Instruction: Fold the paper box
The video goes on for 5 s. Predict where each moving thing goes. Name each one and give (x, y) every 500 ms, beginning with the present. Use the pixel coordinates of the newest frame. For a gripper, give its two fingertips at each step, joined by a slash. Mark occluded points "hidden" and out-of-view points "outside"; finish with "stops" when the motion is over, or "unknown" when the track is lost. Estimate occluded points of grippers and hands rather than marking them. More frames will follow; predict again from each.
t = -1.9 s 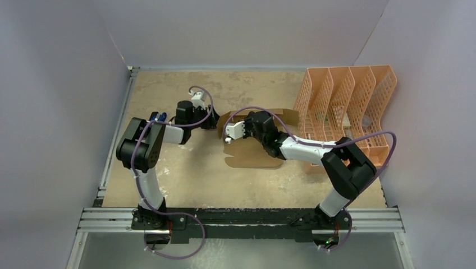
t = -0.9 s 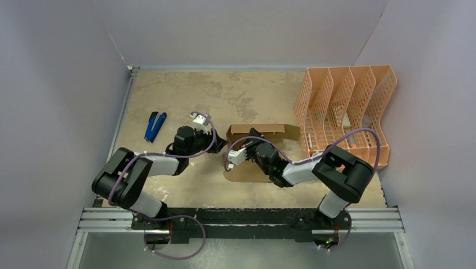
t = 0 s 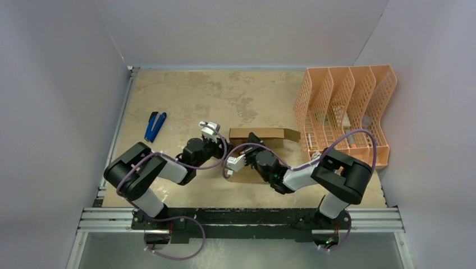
brown cardboard box: (257, 154) (254, 156) (252, 159) (249, 161) (245, 164) (242, 165) (240, 166) stops
robot's left gripper: (224, 139)/(234, 144) (226, 137)/(234, 140) (225, 137)/(234, 139) (220, 141)/(230, 143) (212, 145)/(224, 148) (214, 142)/(224, 144) (214, 144)/(223, 146) (203, 144)/(215, 145) (197, 143)/(210, 143) (197, 141)/(211, 138) (208, 141)/(212, 139)
robot's right gripper: (249, 133)/(249, 133) (248, 136)/(248, 136) (247, 139)/(247, 139) (243, 142)/(243, 142) (239, 144)/(239, 144) (238, 145)/(238, 145) (236, 146)/(236, 146) stops

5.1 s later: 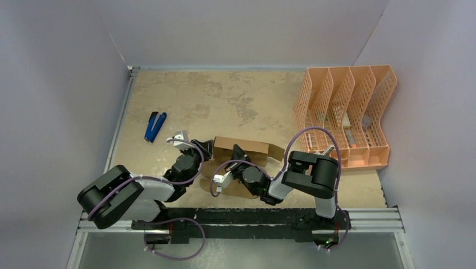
robot's left gripper: (208, 141)/(212, 140) (197, 145)/(210, 143) (199, 153)/(214, 154) (207, 145)/(221, 148) (213, 141)/(218, 142) (211, 140)/(215, 140) (209, 140)/(217, 139) (199, 145)/(214, 144) (196, 145)/(212, 144) (190, 146)/(205, 144) (189, 139)/(208, 134)

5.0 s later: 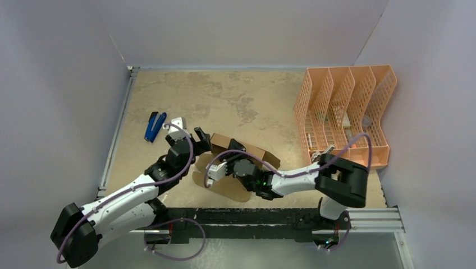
robot's left gripper: (188, 138)/(207, 134) (192, 133)/(210, 128) (195, 135)/(213, 131) (203, 140)/(220, 135) (206, 143)/(222, 139) (210, 143)/(225, 137) (199, 141)/(215, 134) (189, 145)/(206, 138) (191, 145)/(208, 138) stops
robot's right gripper: (231, 146)/(230, 140) (232, 157)/(234, 146) (234, 165)/(237, 153) (252, 176)/(267, 158) (256, 170)/(266, 161) (246, 162)/(254, 156) (237, 151)/(245, 144) (244, 146)/(257, 138) (254, 148)/(266, 145) (256, 145)/(268, 141) (250, 150)/(259, 149)

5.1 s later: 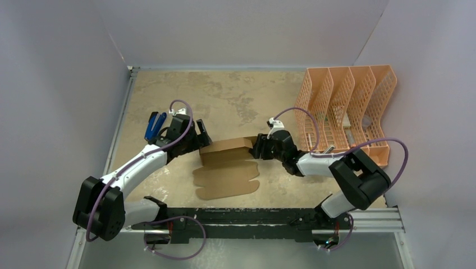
robot's left gripper: (193, 147)/(210, 140) (195, 146)/(212, 139) (195, 148)/(212, 141) (195, 148)/(211, 141) (191, 150)/(208, 143) (190, 147)/(208, 141) (196, 152)/(213, 146) (200, 149)/(216, 142) (198, 147)/(214, 141) (184, 141)/(204, 136) (178, 158)/(197, 152)
robot's right gripper: (249, 150)/(258, 149) (244, 154)/(251, 153) (240, 151)/(244, 150) (237, 152)/(242, 148) (249, 150)/(258, 141) (252, 145)/(258, 133) (247, 146)/(251, 139) (241, 145)/(244, 142) (237, 142)/(241, 138) (239, 152)/(245, 140) (242, 150)/(247, 134)

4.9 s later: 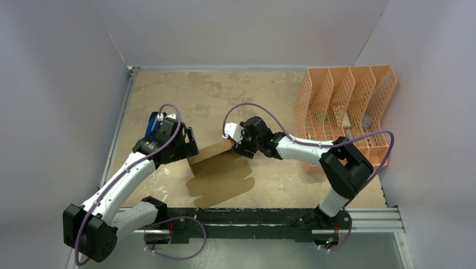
robot's left gripper: (177, 157)/(197, 151) (182, 160)/(200, 152) (187, 158)/(205, 150) (188, 157)/(205, 149) (189, 155)/(205, 146) (187, 153)/(203, 143) stops
robot's right gripper: (242, 150)/(247, 135) (239, 152)/(244, 135) (232, 152)/(237, 139) (233, 152)/(238, 141) (230, 149)/(235, 144) (227, 149)/(234, 144) (228, 150)/(237, 142) (227, 146)/(234, 141) (224, 143)/(234, 139) (225, 151)/(236, 143) (229, 153)/(239, 144)

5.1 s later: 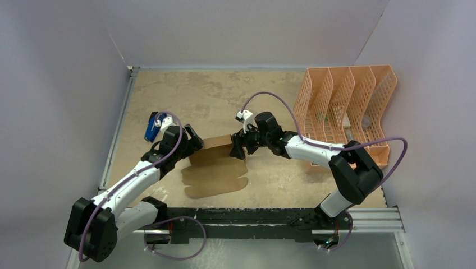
brown cardboard box: (215, 166) (215, 164) (213, 164) (213, 163) (216, 161) (218, 155) (206, 151) (205, 152) (202, 158) (205, 160) (210, 161)
robot's left gripper: (186, 150)/(201, 141) (187, 149)/(202, 140) (186, 149)/(201, 140) (185, 148)/(201, 139) (188, 148)/(204, 140) (187, 141)/(206, 136) (189, 115)/(208, 114) (193, 120)/(210, 118) (198, 128)/(213, 126) (202, 132)/(216, 128) (203, 132)/(217, 128)
robot's right gripper: (230, 154)/(239, 146) (224, 154)/(231, 146) (225, 157)/(230, 146) (229, 157)/(230, 147) (229, 148)/(232, 141) (228, 145)/(232, 135) (227, 144)/(231, 134) (225, 147)/(229, 138) (218, 146)/(220, 136) (215, 149)/(217, 139) (217, 145)/(218, 138)

